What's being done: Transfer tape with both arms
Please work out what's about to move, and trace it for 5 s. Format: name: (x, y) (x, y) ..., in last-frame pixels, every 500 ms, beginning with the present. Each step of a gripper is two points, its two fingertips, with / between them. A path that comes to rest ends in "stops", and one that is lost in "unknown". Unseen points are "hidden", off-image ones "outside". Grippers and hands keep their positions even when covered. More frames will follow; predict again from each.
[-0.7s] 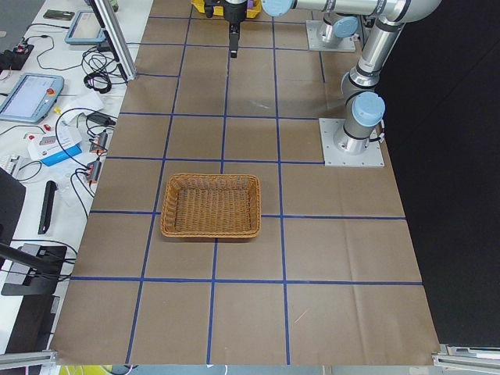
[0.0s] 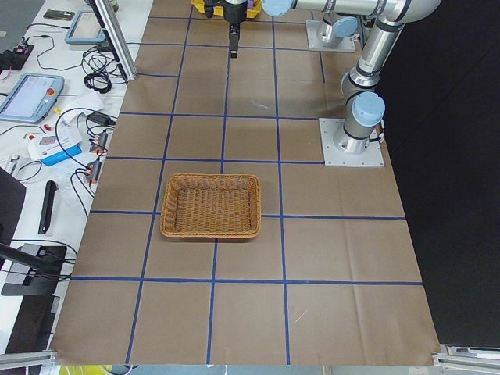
yellow tape roll: hidden hidden hidden hidden hidden hidden hidden hidden (227, 42) (229, 59) (231, 76)

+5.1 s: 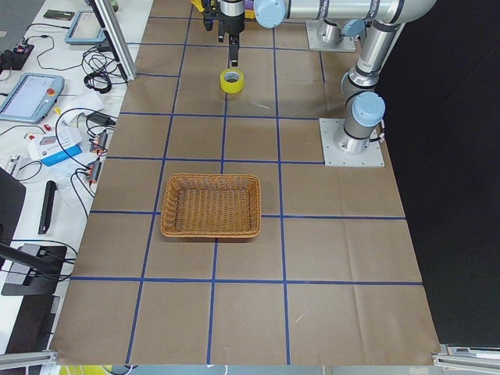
yellow tape roll: (232, 80) (232, 81) (232, 81) (232, 82) (232, 83) (229, 103) (220, 145) (213, 185) (209, 208) stops
black robot gripper: (234, 66)/(234, 58) (233, 74)/(233, 65) (233, 82)/(233, 73) (232, 89)/(232, 80) (230, 90)/(230, 84) (225, 111)/(225, 105) (214, 156)/(215, 150) (203, 197)/(206, 192) (198, 216)/(202, 213) (211, 164)/(213, 158) (224, 111)/(224, 104)

